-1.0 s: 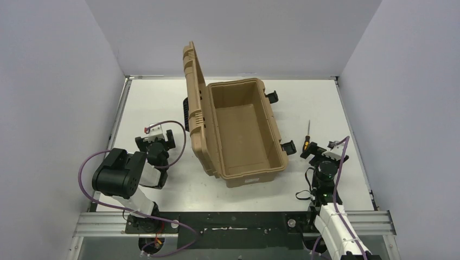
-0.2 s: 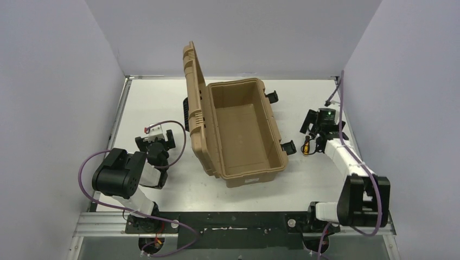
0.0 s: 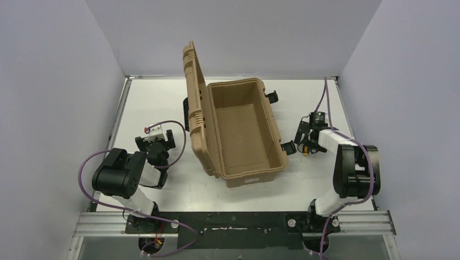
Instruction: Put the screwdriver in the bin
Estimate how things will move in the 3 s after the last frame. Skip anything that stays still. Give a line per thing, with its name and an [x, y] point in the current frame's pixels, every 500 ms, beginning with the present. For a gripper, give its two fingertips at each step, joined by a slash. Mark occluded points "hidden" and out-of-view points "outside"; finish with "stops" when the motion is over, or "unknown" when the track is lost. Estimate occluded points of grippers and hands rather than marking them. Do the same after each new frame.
screwdriver with black and yellow handle: [307, 139] [303, 132] [271, 96] [241, 144] stops
right gripper: [296, 142]/[324, 150] [299, 138]/[305, 139] [267, 110]/[274, 110] [239, 149]/[248, 148] [228, 147]/[256, 147] [275, 102]/[316, 104] [298, 145]/[333, 152]

